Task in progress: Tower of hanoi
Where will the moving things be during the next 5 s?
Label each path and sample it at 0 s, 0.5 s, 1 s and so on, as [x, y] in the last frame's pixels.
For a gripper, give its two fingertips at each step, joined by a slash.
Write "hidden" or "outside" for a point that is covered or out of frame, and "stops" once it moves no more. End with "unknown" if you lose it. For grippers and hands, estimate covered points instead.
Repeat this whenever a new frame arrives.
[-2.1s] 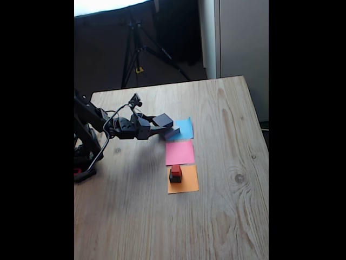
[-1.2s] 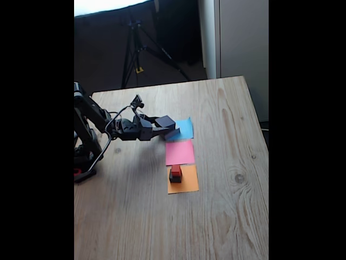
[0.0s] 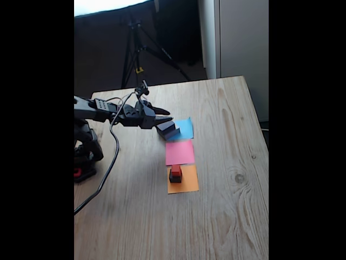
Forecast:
black robot gripper: [173, 118]/[170, 113] [160, 114]/[158, 110] [146, 110]/[146, 106] [138, 110]/[139, 105] [150, 127]/[152, 118] [162, 143]/[165, 130] [171, 152]/[173, 132] [176, 148]/[176, 118] [176, 154]/[176, 124] [176, 160]/[177, 130] [177, 165]/[177, 135]

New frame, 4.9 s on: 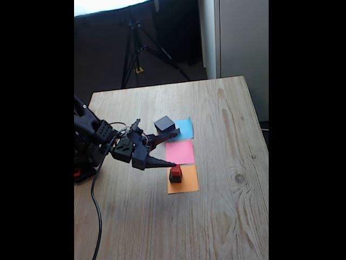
small red cube: [176, 170] [176, 170] [176, 170] [176, 170] [176, 170] [176, 170] [176, 170] [176, 170] [175, 170] [178, 160] [181, 136]
black robot gripper: [177, 165]/[177, 134] [177, 168]/[177, 139] [180, 172]/[181, 142] [180, 173]/[181, 144] [180, 174]/[181, 148] [180, 174]/[183, 153] [178, 175]/[181, 159] [176, 175]/[179, 165] [176, 175]/[178, 165] [179, 165]/[180, 156] [184, 142]/[183, 134]

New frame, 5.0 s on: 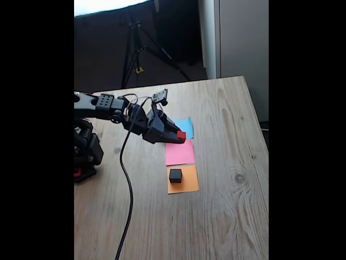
small red cube: [181, 136] [156, 110] [151, 112] [160, 127] [167, 139] [173, 148] [176, 150] [177, 152] stops
black robot gripper: [184, 142]/[183, 134] [158, 116]/[157, 107] [154, 119]/[153, 109] [162, 133]/[161, 124] [169, 144]/[169, 135] [176, 153]/[175, 144] [178, 154]/[177, 146] [179, 156]/[178, 147] [178, 155]/[178, 146] [177, 153]/[176, 145] [174, 151]/[173, 145]

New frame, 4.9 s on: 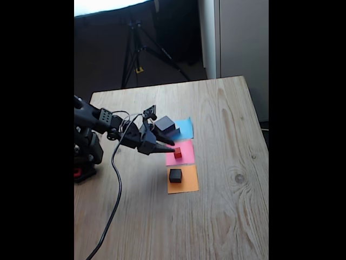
black robot gripper: [175, 151]/[175, 145] [167, 154]/[168, 147] [159, 157]/[162, 149] [151, 160]/[156, 151] [164, 170]/[171, 151] [170, 175]/[177, 153] [171, 178]/[177, 156] [172, 181]/[177, 159] [172, 184]/[178, 162] stops

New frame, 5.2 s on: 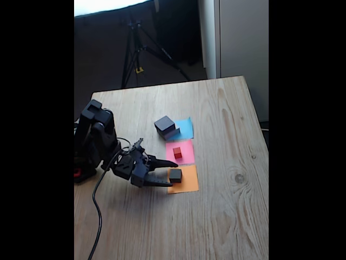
black cube: [176, 175] [176, 175] [175, 178] [175, 179] [174, 179] [175, 170] [170, 150] [156, 110] [135, 87] [142, 100] [156, 115]
black robot gripper: [173, 185]/[178, 165] [176, 185]/[180, 169] [176, 185]/[178, 172] [176, 185]/[178, 173] [176, 184]/[178, 172] [176, 176]/[179, 164] [172, 156]/[173, 144] [160, 118]/[158, 106] [139, 94]/[136, 83] [145, 105]/[142, 96] [159, 119]/[155, 111]

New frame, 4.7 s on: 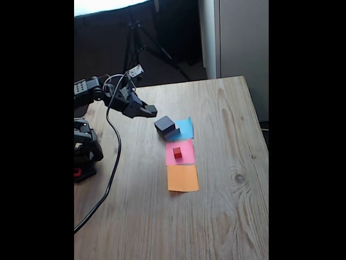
black cube: [151, 111] [160, 118] [162, 120] stops
black robot gripper: [154, 115]/[150, 107] [163, 122]/[158, 114] [166, 124]/[160, 116] [166, 124]/[161, 116] [166, 125]/[161, 117] [167, 125]/[161, 116] [168, 121]/[162, 112] [166, 107]/[162, 99] [146, 101]/[144, 96] [144, 115]/[144, 107] [153, 137]/[154, 124]

